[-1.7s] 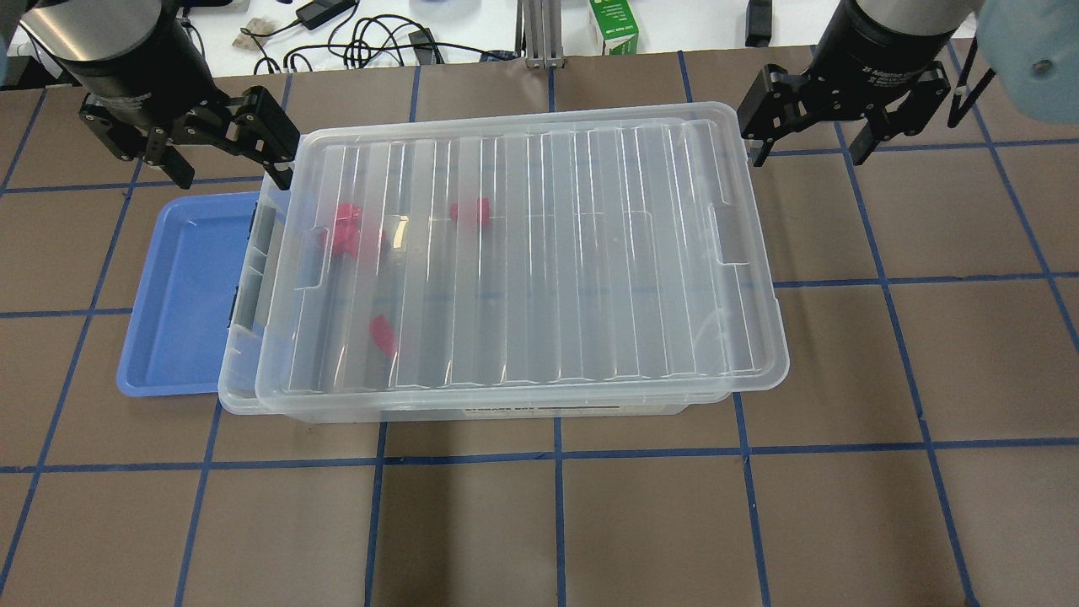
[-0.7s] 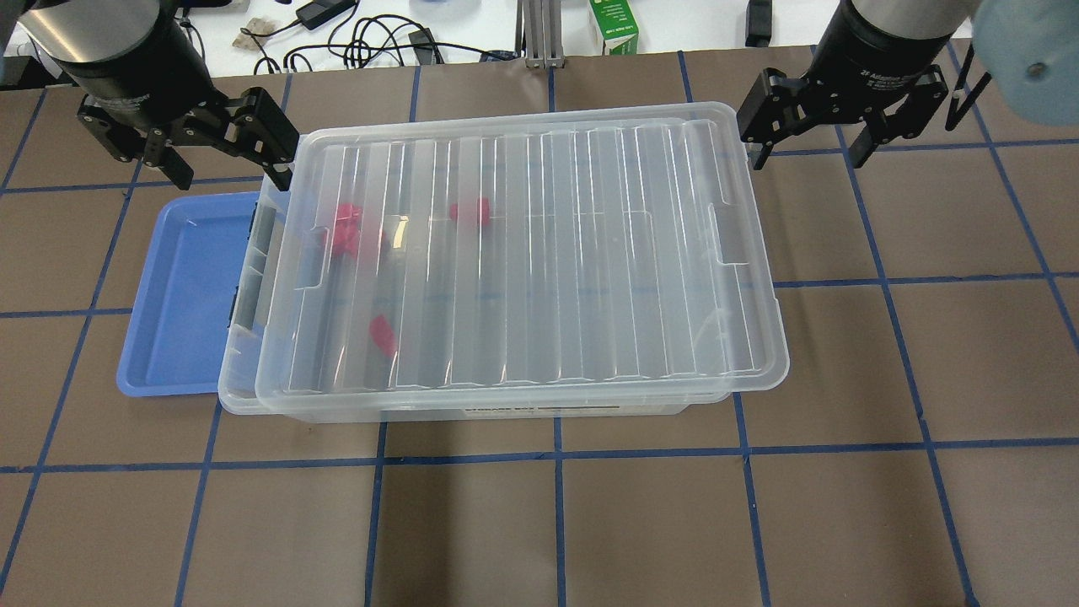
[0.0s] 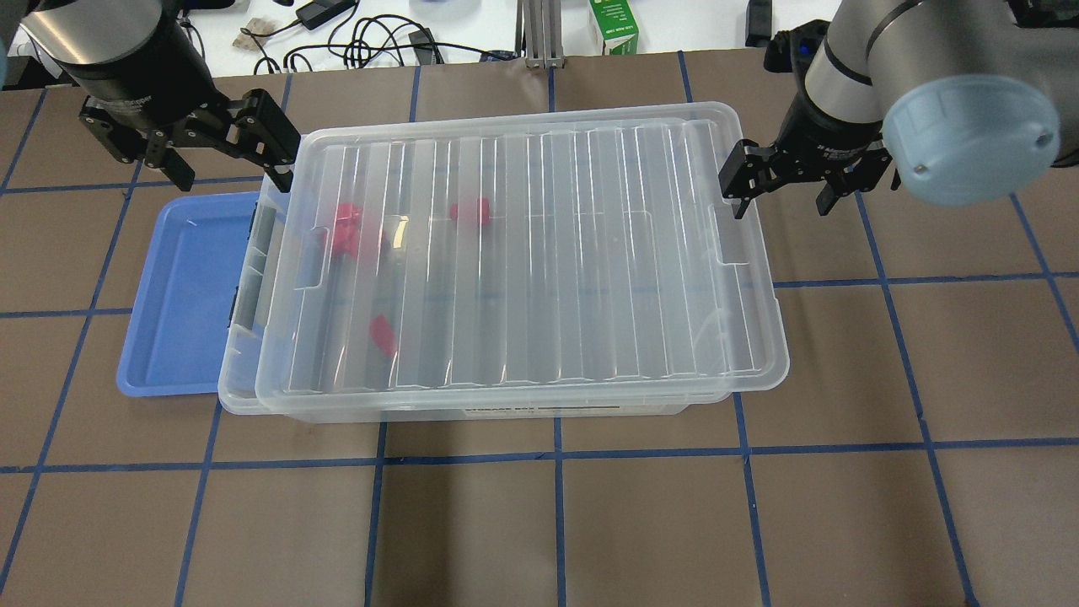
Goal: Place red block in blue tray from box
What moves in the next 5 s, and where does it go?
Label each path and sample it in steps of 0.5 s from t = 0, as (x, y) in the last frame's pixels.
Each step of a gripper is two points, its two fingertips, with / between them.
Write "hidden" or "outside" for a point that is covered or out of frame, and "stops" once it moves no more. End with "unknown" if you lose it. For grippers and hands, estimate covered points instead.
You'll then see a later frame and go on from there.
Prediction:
clear plastic box lid: (521, 253) (529, 253) (537, 253) (583, 248) (631, 247) (662, 245) (672, 243) stops
robot's left gripper: (195, 183)/(285, 184) (195, 183)/(285, 184) (195, 183)/(285, 183) (195, 183)/(285, 184) (196, 185)/(286, 186) (201, 189)/(291, 186) (261, 216)/(340, 202) (306, 281)/(372, 260) (328, 311)/(388, 286) (340, 329)/(397, 302) (350, 347)/(405, 321)
robot's right gripper: (735, 208)/(810, 206) (724, 224)/(793, 221) (746, 228)/(816, 221) (796, 224)/(867, 217) (842, 220)/(915, 217) (880, 222)/(954, 219) (887, 216)/(962, 212) (913, 158)/(997, 153) (798, 134)/(886, 131) (760, 144)/(848, 143) (759, 146)/(848, 144)

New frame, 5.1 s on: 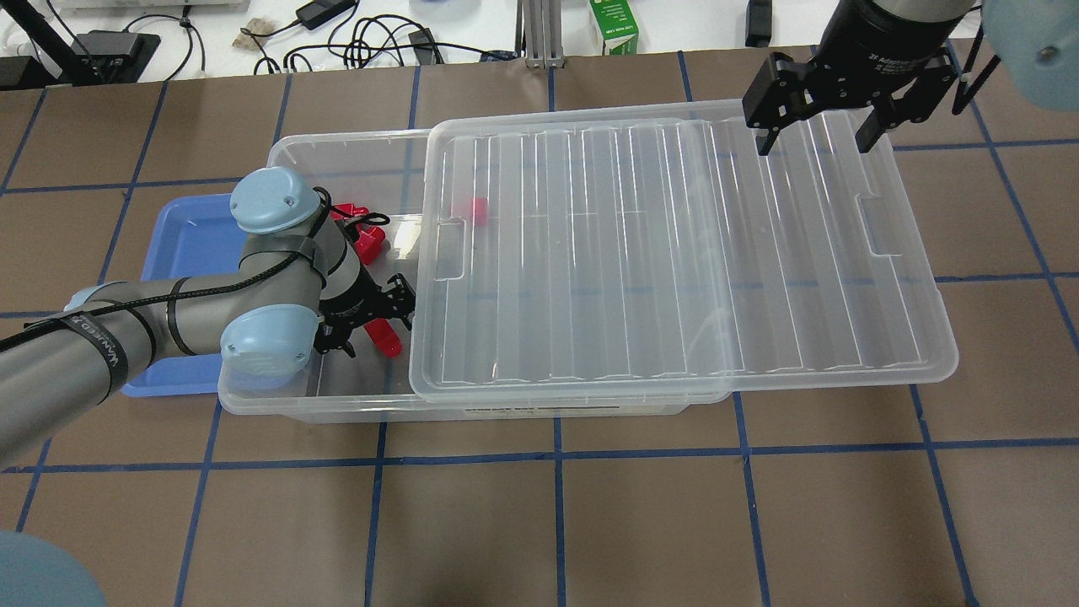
red block: (383, 336) (378, 333) (303, 304) (217, 271) (138, 244) (165, 283) (182, 290) (197, 295) stops
robot's left gripper: (352, 348)/(405, 322) (367, 341)/(393, 328) (351, 294)/(373, 283) (256, 230)/(282, 221) (134, 245)/(157, 239) (163, 283)/(183, 280) (175, 297)/(198, 294) (125, 258)/(186, 253) (159, 182)/(235, 177) (219, 162)/(305, 163) (211, 169)/(300, 172)

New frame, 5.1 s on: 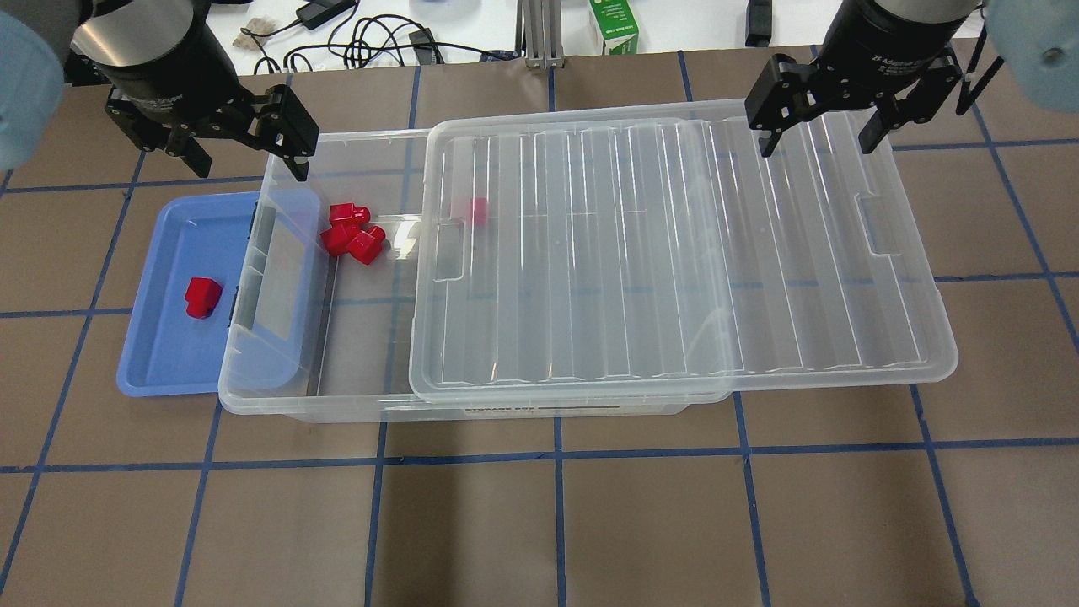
clear plastic box lid: (673, 243) (673, 243) (673, 243) (673, 243) (673, 243) (673, 243) (673, 243) (673, 243) (628, 246) (563, 250) (504, 253)
robot's right gripper: (762, 147)/(851, 146) (761, 148)/(850, 146) (761, 148)/(850, 146) (773, 141)/(862, 139) (774, 141)/(864, 139) (880, 144)/(967, 139) (959, 205)/(1034, 196) (928, 235)/(996, 229) (869, 236)/(936, 232) (796, 233)/(864, 231) (744, 235)/(813, 233)

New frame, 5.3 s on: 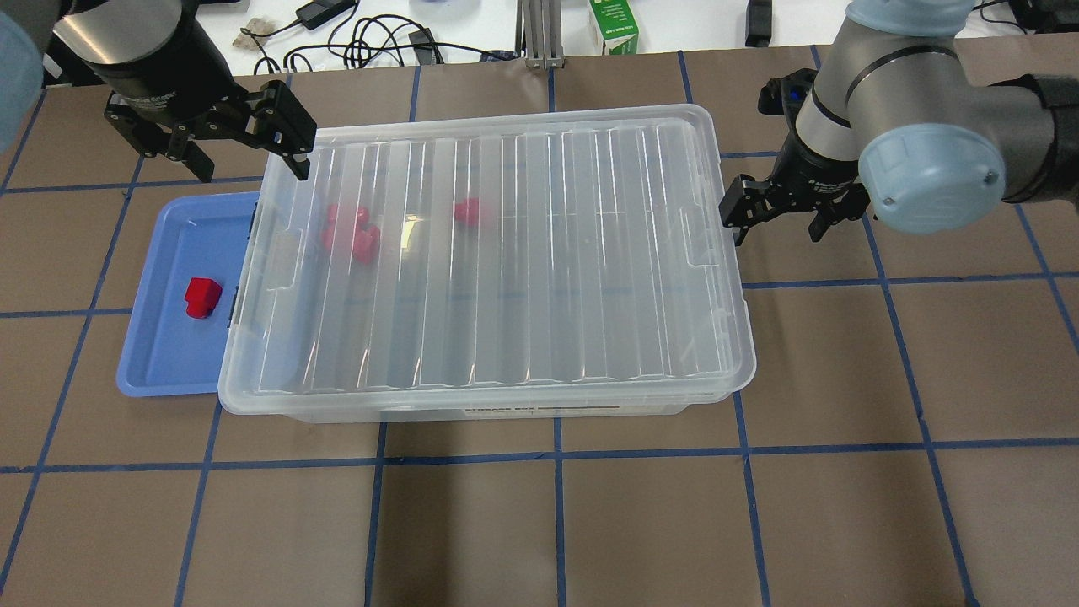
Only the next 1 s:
robot's right gripper: (734, 234)/(804, 231) (749, 177)/(824, 174) (746, 152)/(833, 150)

